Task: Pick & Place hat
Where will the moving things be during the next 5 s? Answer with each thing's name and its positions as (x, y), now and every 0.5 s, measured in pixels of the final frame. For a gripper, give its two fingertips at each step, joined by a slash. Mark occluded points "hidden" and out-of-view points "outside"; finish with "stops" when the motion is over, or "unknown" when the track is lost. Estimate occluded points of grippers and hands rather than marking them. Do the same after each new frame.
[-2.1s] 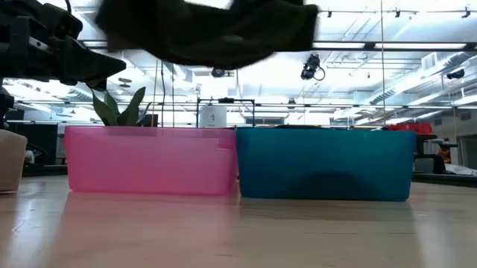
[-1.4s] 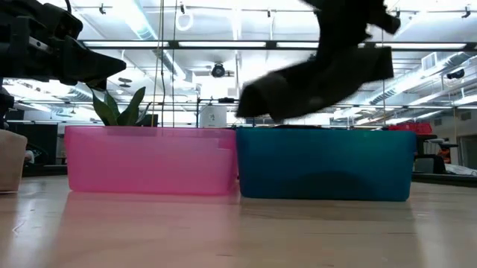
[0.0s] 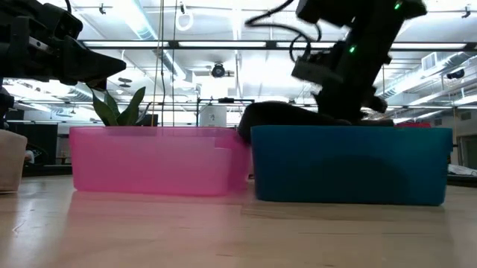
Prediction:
dark green cap: (317, 134) (318, 132) (319, 130) (325, 132) (348, 137) (360, 139) (361, 143) (369, 131) (372, 105) (392, 108) (408, 138)
teal plastic bin: (350, 165) (351, 165) (351, 165) (355, 165) (374, 166) (387, 167) (389, 167) (399, 166) (402, 165) (414, 166) (421, 166)
pink plastic bin: (160, 161) (160, 161) (160, 161) (162, 161) (174, 161) stops
robot's right gripper: (315, 147)/(318, 147) (311, 110)/(320, 114) (244, 52)/(251, 63) (257, 118)/(263, 122) (288, 128)/(294, 130) (299, 143)/(303, 144) (302, 167)/(306, 168) (303, 147)/(307, 149) (306, 68)/(307, 72) (341, 94)/(342, 95) (346, 165)/(346, 165)

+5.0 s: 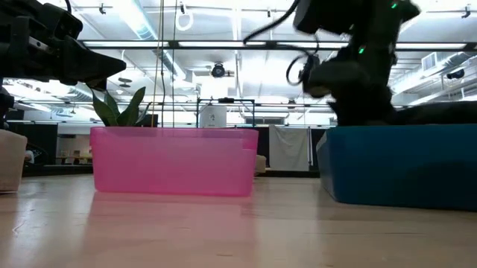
dark green cap: (408, 138) (399, 136) (399, 132) (398, 131) (397, 131) (396, 134) (395, 135) (398, 132) stops
teal plastic bin: (421, 166) (410, 166) (402, 165) stops
robot's right gripper: (346, 165)/(346, 165) (317, 152)/(319, 154) (313, 134)/(316, 144) (329, 78)/(333, 95) (420, 104)/(428, 106) (420, 137)/(426, 140) (437, 133)/(442, 136) (338, 88)/(344, 96) (330, 150)/(336, 151) (335, 102)/(338, 106) (348, 103)/(348, 104)

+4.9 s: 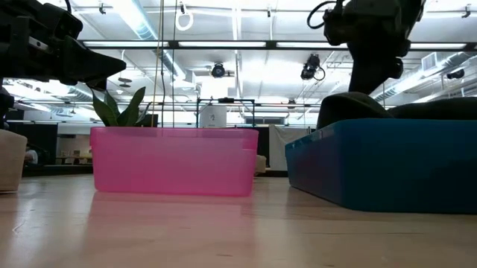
dark green cap: (401, 130) (394, 133) (387, 137) (380, 141) (350, 143) (341, 139) (339, 134) stops
teal plastic bin: (407, 165) (400, 165) (394, 165) (388, 165) (365, 165) (357, 165) stops
robot's right gripper: (348, 104)/(349, 105) (364, 144)/(364, 144) (365, 181)/(365, 181) (341, 177)/(341, 177) (311, 163)/(311, 163) (303, 154)/(303, 155) (290, 101)/(291, 104) (288, 25)/(287, 28) outside (387, 0)/(383, 3) (398, 9)/(394, 12)

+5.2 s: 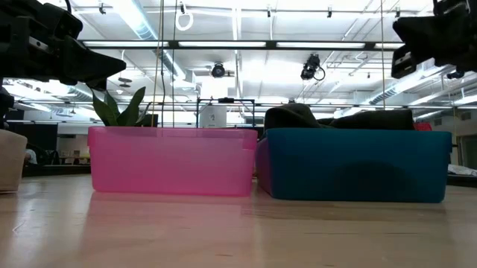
robot's left gripper: (125, 66)/(123, 65) (125, 66)/(123, 65) (124, 53)/(122, 51) (122, 46)/(120, 42) outside outside outside outside outside outside outside
robot's right gripper: (399, 21)/(395, 23) (389, 59)/(386, 61) stops

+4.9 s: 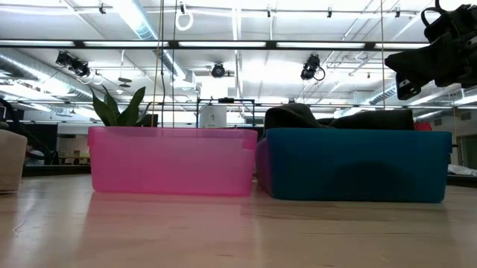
tan cap: (4, 161) (7, 138) (10, 116) (69, 76) (158, 48) (175, 110) (178, 148) (177, 155) stops
robot's left gripper: outside outside outside outside (154, 30)/(154, 30) (164, 94)/(164, 94) (171, 126)/(170, 126) (173, 120)/(167, 123) (206, 85)/(197, 91) (217, 101)/(210, 104) (214, 135)/(207, 139)

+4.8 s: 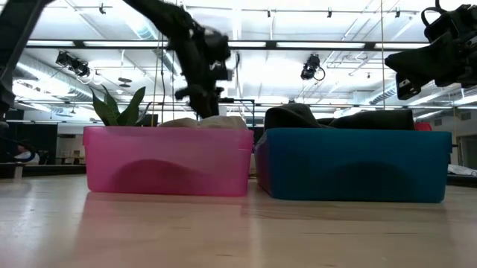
tan cap: (177, 155) (177, 155) (177, 155) (177, 155) (177, 155) (177, 155) (177, 159) (177, 167) (177, 168) (174, 168) (169, 167)
tan cap: (238, 163) (238, 163) (238, 163) (235, 135) (230, 101) (217, 86) (200, 107) (182, 149) (179, 158) (176, 157) (171, 156)
robot's left gripper: (214, 119)/(208, 121) (217, 143)/(210, 145) (207, 152)/(207, 152) (218, 117)/(218, 117) (221, 79)/(221, 80) (204, 68)/(204, 68) (197, 67)/(197, 67) (195, 136)/(195, 136) (190, 150)/(190, 150) (192, 145)/(192, 145) (197, 108)/(197, 104)

